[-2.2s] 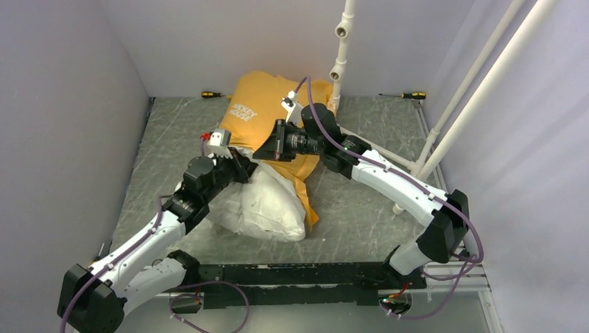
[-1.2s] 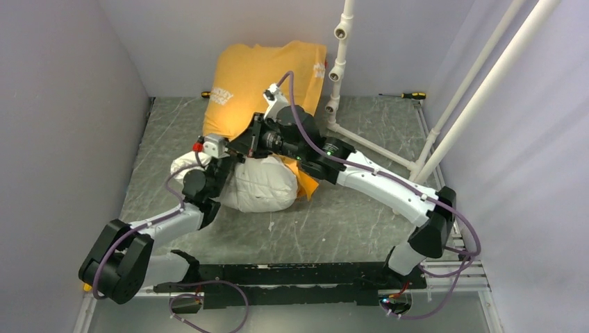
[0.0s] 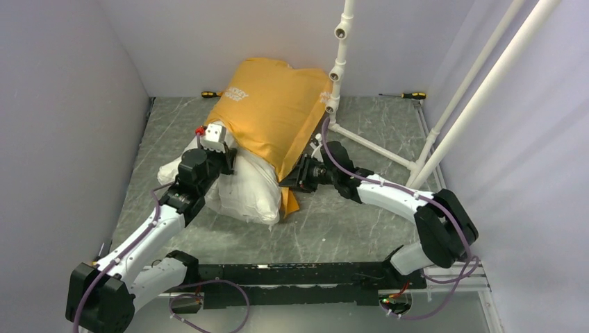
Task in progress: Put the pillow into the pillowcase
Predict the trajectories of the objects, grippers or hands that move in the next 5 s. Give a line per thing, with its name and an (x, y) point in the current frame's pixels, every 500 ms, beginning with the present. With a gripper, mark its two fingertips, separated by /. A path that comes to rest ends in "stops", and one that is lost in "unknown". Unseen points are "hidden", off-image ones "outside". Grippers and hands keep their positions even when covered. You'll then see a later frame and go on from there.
white pillow: (252, 145) (256, 146) (256, 144) (253, 136) (254, 128) (261, 119) (262, 124) (261, 132) (263, 132) (266, 130) (270, 129)
robot's left gripper: (234, 150)/(234, 150) (206, 153)/(234, 148) (240, 220)/(257, 205) (260, 166)/(260, 166) (267, 145)/(267, 145) (271, 115)/(271, 115) (270, 134)/(270, 134) (269, 161)/(269, 161) (269, 166)/(269, 166) (294, 146)/(295, 146) (298, 145)/(299, 146)
robot's right gripper: (280, 183)/(284, 186) (279, 176)/(280, 176) (279, 178)/(279, 178) (273, 185)/(273, 185) (261, 183)/(261, 183) (251, 171)/(252, 171) (249, 215)/(250, 212) (284, 193)/(307, 196) (285, 203)/(285, 203) (271, 192)/(272, 192) (276, 195)/(276, 194)

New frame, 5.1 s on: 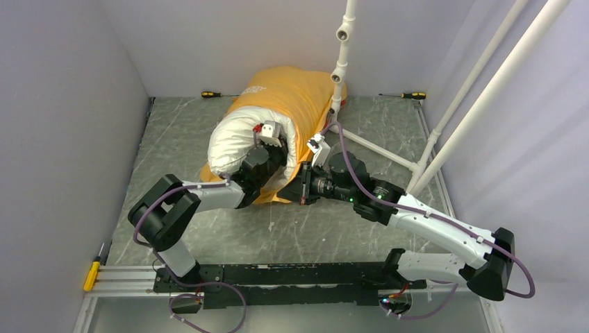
white pillow: (271, 129) (269, 139) (267, 149) (266, 154) (271, 153) (278, 150) (277, 151) (278, 155) (280, 158) (260, 148) (241, 133)
orange pillowcase: (279, 121) (280, 122) (280, 123) (280, 123) (280, 121) (281, 118) (280, 118) (278, 119) (277, 121) (244, 113) (211, 109)
robot's left gripper: (298, 145)/(298, 145) (288, 156)/(288, 156) (270, 200)/(283, 201) (219, 200)/(247, 200) (183, 177)/(209, 165) (200, 177)/(213, 162) (229, 174)/(229, 174) (226, 173)/(226, 173) (225, 180)/(225, 180) (220, 170)/(220, 170) (224, 144)/(224, 144)
robot's right gripper: (276, 195)/(277, 195) (293, 209)/(296, 207) (294, 198)/(318, 192) (253, 198)/(268, 193) (282, 187)/(296, 188) (307, 181)/(322, 182) (298, 172)/(320, 173) (236, 202)/(262, 182) (264, 178)/(265, 177) (256, 152)/(257, 151) (244, 128)/(245, 128)

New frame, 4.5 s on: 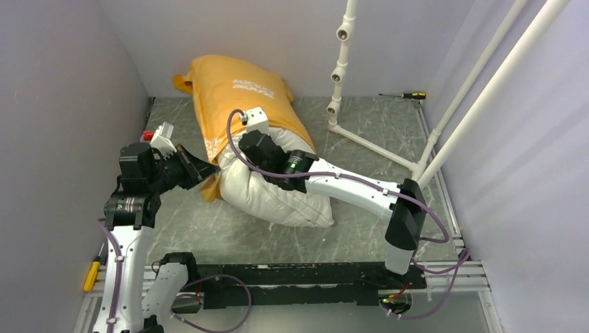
white pillow: (258, 147) (239, 132) (219, 136) (219, 136) (219, 136) (219, 137) (218, 139) (218, 139) (223, 135) (229, 130) (223, 133)
orange pillowcase: (241, 112) (208, 109) (186, 122) (186, 122) (186, 122) (186, 123) (186, 123) (187, 121) (192, 118) (197, 115) (190, 118)
robot's left gripper: (220, 168)/(220, 168) (227, 142)/(227, 142) (276, 173)/(276, 173) (184, 180)/(218, 177) (188, 185)/(194, 183) (222, 156)/(222, 156) (177, 182)/(203, 170) (173, 176)/(197, 164) (173, 169)/(196, 158) (210, 156)/(210, 156) (209, 159)/(209, 159)
robot's right gripper: (254, 149)/(255, 149) (242, 127)/(243, 127) (216, 134)/(216, 134) (220, 137)/(221, 137) (220, 138)/(221, 138) (217, 141)/(218, 141) (218, 150)/(219, 150) (223, 149)/(223, 149) (243, 135)/(244, 135) (247, 133)/(247, 134) (248, 144)/(249, 145)

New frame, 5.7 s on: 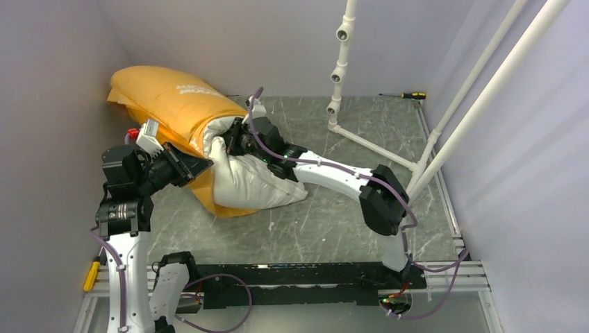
white pillow: (210, 141) (198, 145) (196, 147) (192, 146) (193, 141) (207, 158) (218, 168) (221, 169) (220, 170) (210, 173) (203, 175)
orange pillowcase: (175, 125) (167, 137) (164, 142) (161, 144) (165, 147) (182, 162) (192, 171) (193, 173) (192, 173) (181, 175) (173, 176)
robot's left gripper: (213, 162)/(213, 162) (219, 182)/(219, 182) (228, 198)/(228, 198) (230, 199)/(230, 199) (230, 175)/(230, 175) (288, 193)/(290, 193) (258, 181)/(280, 183) (247, 186)/(254, 186) (256, 184)/(256, 184) (282, 182)/(282, 182) (249, 167)/(269, 167)
robot's right gripper: (215, 140)/(216, 141) (217, 146)/(241, 143) (275, 174)/(297, 176) (260, 172)/(266, 179) (253, 140)/(254, 140) (278, 149)/(282, 149) (304, 159)/(326, 160) (293, 166)/(307, 171) (294, 168)/(301, 170) (277, 173)/(278, 174) (262, 186)/(262, 187)

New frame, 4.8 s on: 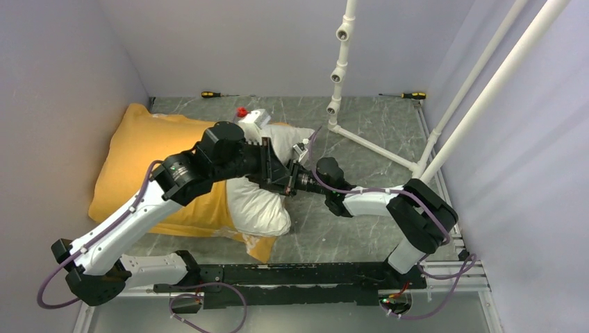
white pillow: (202, 175) (203, 175) (204, 175) (205, 175) (208, 180) (193, 198) (181, 209) stops
orange pillowcase: (173, 176) (173, 176) (173, 176) (174, 176) (177, 180) (171, 201) (164, 214) (158, 213) stops
robot's left gripper: (284, 171)/(288, 172) (213, 178)/(234, 178) (193, 173)/(211, 173) (215, 170)/(215, 170) (254, 177)/(254, 177) (270, 187)/(270, 187) (329, 174)/(329, 174) (234, 155)/(267, 159) (190, 171)/(215, 169) (196, 182)/(208, 182) (192, 183)/(219, 182)
robot's right gripper: (260, 186)/(260, 186) (264, 187)/(264, 187) (263, 187)/(264, 187) (263, 186)/(264, 187) (263, 182)/(264, 182) (249, 187)/(249, 187) (220, 200)/(220, 200) (225, 202)/(225, 202) stops

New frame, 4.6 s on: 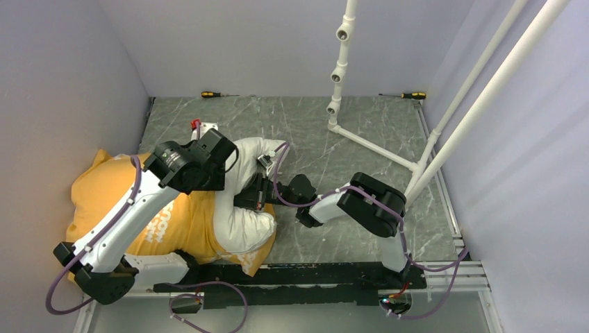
robot's left gripper: (191, 182)/(214, 183) (193, 186)/(218, 185) (203, 181)/(203, 181) (214, 181)/(216, 181) (211, 169)/(229, 171) (212, 178)/(212, 178) (241, 173)/(241, 173) (256, 155)/(273, 159) (215, 185)/(244, 189) stops
robot's right gripper: (225, 204)/(225, 204) (226, 204)/(226, 204) (226, 202)/(226, 202) (236, 203)/(236, 203) (240, 203)/(240, 203) (240, 204)/(240, 204) (240, 203)/(240, 203) (242, 200)/(247, 201) (287, 189)/(305, 193) (305, 226)/(319, 237) (265, 214)/(274, 226)

